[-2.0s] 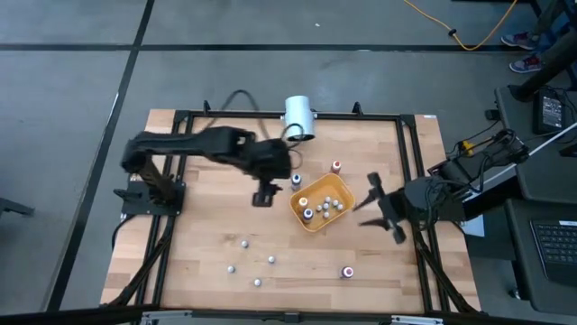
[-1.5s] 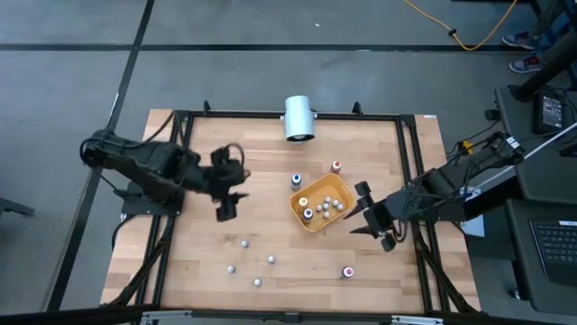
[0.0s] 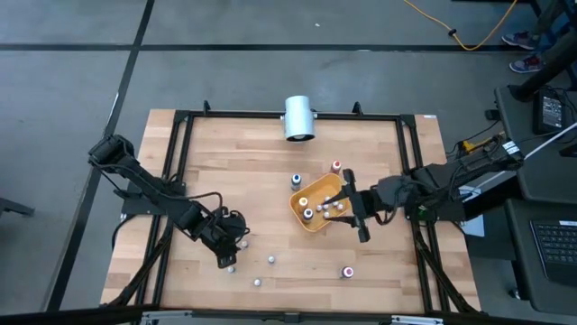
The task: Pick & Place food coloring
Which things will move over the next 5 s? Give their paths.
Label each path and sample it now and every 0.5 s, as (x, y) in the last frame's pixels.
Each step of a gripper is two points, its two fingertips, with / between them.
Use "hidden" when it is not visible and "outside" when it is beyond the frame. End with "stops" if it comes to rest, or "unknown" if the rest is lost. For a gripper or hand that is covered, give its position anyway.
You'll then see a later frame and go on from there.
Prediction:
small white-capped bottle: (271, 260) (271, 260) (271, 260) hidden hidden hidden hidden hidden (311, 188) (323, 191) (324, 191)
robot's left gripper: (238, 235)/(240, 249) (229, 232)/(232, 247) (222, 222)/(225, 236) (222, 221)/(225, 236) (223, 221)/(225, 236) (223, 220)/(226, 235) (224, 218)/(227, 233) (225, 217)/(227, 232) (227, 212)/(230, 227) (229, 205)/(234, 218) (231, 198)/(238, 211)
robot's right gripper: (325, 220)/(322, 206) (294, 240)/(286, 226) (285, 258)/(273, 243) (280, 269)/(268, 255) (275, 268)/(266, 257) (271, 261)/(269, 258) (269, 249)/(266, 246) (288, 218)/(286, 215) (310, 190)/(309, 186) (319, 195)/(318, 192) (320, 195)/(319, 191)

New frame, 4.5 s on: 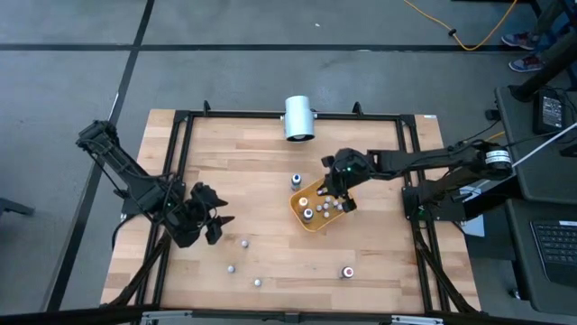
robot's left gripper: (229, 205)/(234, 218) (231, 198)/(238, 211) (232, 197)/(239, 209) (232, 197)/(239, 210) (232, 197)/(239, 210) (232, 198)/(239, 211) (233, 197)/(239, 210) stops
robot's right gripper: (319, 195)/(318, 192) (320, 195)/(319, 191) (319, 198)/(317, 195) (319, 200)/(317, 195) (312, 196)/(309, 189) (316, 193)/(314, 186) (324, 188)/(324, 182) (330, 191)/(333, 185) (331, 196)/(334, 191) (333, 197)/(336, 193) (337, 191)/(339, 186)

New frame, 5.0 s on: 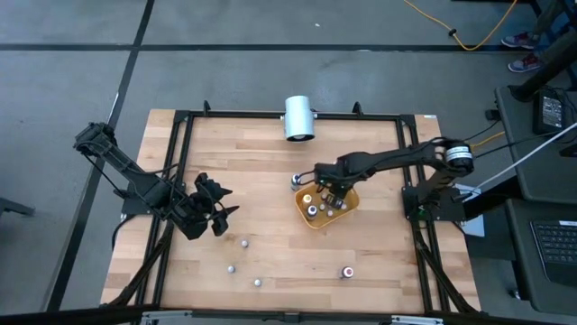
robot's left gripper: (233, 193)/(239, 207) (233, 194)/(239, 209) (233, 195)/(238, 210) (233, 196)/(238, 211) (234, 196)/(238, 211) (234, 196)/(238, 211) (234, 196)/(238, 211) (234, 196)/(238, 211) (234, 196)/(238, 211) (234, 196)/(239, 211) (252, 205)/(254, 220)
robot's right gripper: (337, 191)/(339, 186) (334, 190)/(335, 188) (334, 195)/(338, 188) (338, 197)/(343, 190) (339, 199)/(343, 192) (338, 197)/(340, 195) (336, 191)/(337, 189) (338, 183)/(339, 181) (330, 176)/(332, 173) (332, 187)/(334, 184) (321, 201)/(321, 197)

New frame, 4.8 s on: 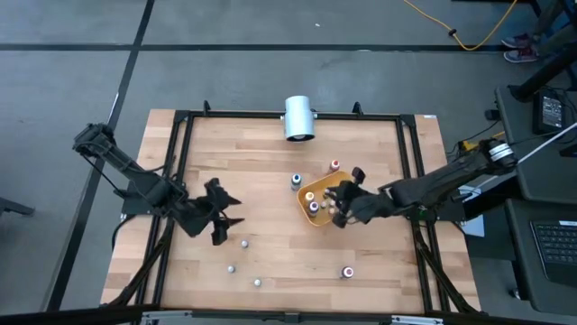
small white-capped bottle: (327, 192) (316, 198) (312, 195) (310, 189) (310, 188) (310, 188) (310, 190) (309, 196) stops
robot's left gripper: (242, 203)/(245, 218) (264, 193)/(266, 208) (285, 190)/(286, 205) (308, 185)/(310, 201) (312, 181)/(314, 198) (313, 186)/(314, 194) (313, 190)/(313, 194) (310, 196)/(310, 200) (311, 203)/(311, 207) stops
robot's right gripper: (325, 193)/(326, 190) (315, 199)/(315, 195) (310, 197)/(310, 193) (308, 191)/(309, 187) (308, 189)/(309, 184) (308, 188)/(309, 184) (308, 194)/(308, 185) (319, 203)/(319, 188) (314, 204)/(314, 190) (313, 207)/(312, 194) (310, 204)/(309, 196)

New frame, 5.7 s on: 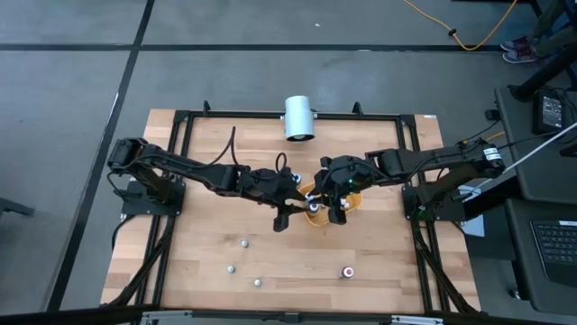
small white-capped bottle: (310, 200) (321, 199) hidden hidden (330, 192) stops
robot's left gripper: (309, 202)/(309, 210) (296, 203)/(296, 215) (295, 204)/(295, 216) (296, 202)/(296, 214) (296, 202)/(296, 214) (296, 202)/(297, 214) (296, 202)/(297, 214) (296, 202)/(296, 214) (267, 208)/(268, 220) (244, 235)/(246, 246) (238, 237)/(241, 249)
robot's right gripper: (310, 202)/(309, 197) (329, 202)/(328, 198) (333, 193)/(333, 189) (333, 191)/(334, 187) (334, 191)/(334, 188) (330, 193)/(331, 189) (329, 193)/(331, 188) (327, 193)/(328, 187) (325, 182)/(326, 176) (315, 175)/(317, 168) (315, 176)/(316, 168)

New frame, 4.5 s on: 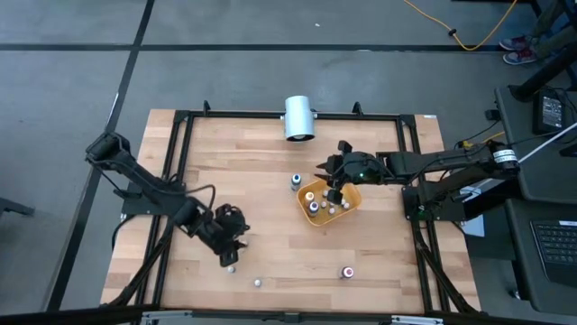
small white-capped bottle: (244, 244) (244, 244) (244, 244) (244, 244) (244, 244) (244, 242) (251, 244) (264, 233) (279, 211) (288, 199) (288, 200)
robot's left gripper: (244, 235)/(246, 246) (238, 237)/(241, 249) (247, 240)/(250, 251) (244, 241)/(247, 251) (242, 240)/(244, 249) (244, 241)/(245, 246) (248, 244)/(248, 248) (269, 231)/(269, 235) (286, 202)/(287, 206) stops
robot's right gripper: (315, 175)/(317, 168) (315, 176)/(316, 168) (315, 176)/(317, 168) (315, 176)/(317, 169) (315, 176)/(317, 169) (315, 176)/(317, 169) (315, 178)/(316, 171) (310, 187)/(309, 180) (311, 198)/(310, 182) (294, 206)/(292, 192) (289, 207)/(288, 195)

